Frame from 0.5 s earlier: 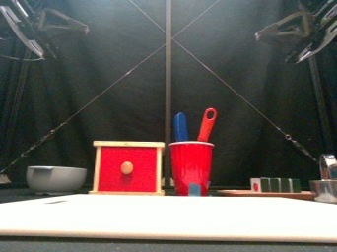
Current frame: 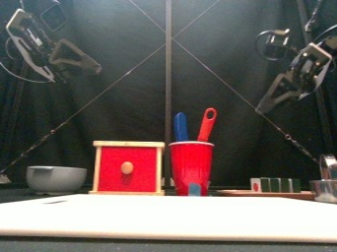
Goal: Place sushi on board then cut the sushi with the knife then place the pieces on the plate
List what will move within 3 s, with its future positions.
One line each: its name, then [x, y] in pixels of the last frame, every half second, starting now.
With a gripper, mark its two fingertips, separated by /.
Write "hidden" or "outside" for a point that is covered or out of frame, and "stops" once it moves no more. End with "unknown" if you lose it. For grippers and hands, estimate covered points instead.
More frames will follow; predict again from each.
green toy sushi roll: [275, 185] [275, 185] [275, 185] [275, 185] [274, 171] [273, 157] [272, 146]
left gripper: [101, 67]/[98, 73] [102, 70]/[99, 75] [103, 72]/[100, 77] [101, 75]/[98, 80] stops
right gripper: [257, 110]/[261, 114] [270, 134]/[267, 135] [282, 159]/[272, 156] [278, 182]/[268, 179] [272, 169]/[268, 166] [267, 156]/[268, 153] [262, 146]/[269, 142]

